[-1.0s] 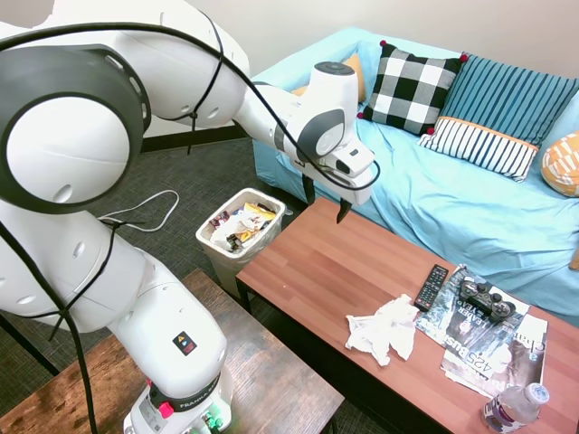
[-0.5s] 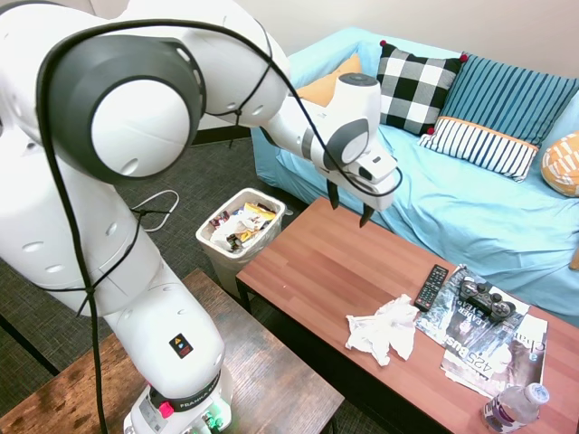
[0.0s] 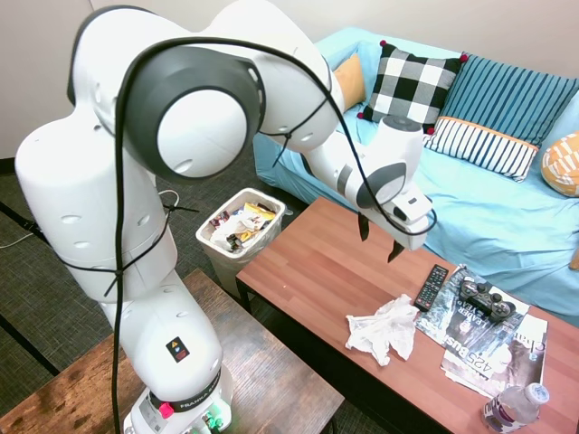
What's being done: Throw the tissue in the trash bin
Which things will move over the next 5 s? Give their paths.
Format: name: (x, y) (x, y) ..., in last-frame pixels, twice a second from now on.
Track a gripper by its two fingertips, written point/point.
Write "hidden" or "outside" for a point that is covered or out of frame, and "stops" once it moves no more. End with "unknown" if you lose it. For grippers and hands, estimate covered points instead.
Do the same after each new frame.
crumpled white tissue: (383, 329) (383, 329) (383, 329) (383, 329) (383, 329) (382, 330) (381, 323) (372, 299) (322, 239) (255, 215) (239, 220)
robot gripper: (364, 241)/(389, 262) (371, 273)/(395, 297) (376, 289)/(398, 315) (374, 299)/(395, 326) (375, 310)/(395, 335) (380, 315)/(393, 333) (383, 308)/(390, 319) (376, 284)/(380, 288) (324, 221)/(327, 224) (257, 195)/(260, 199) (237, 204)/(241, 207)

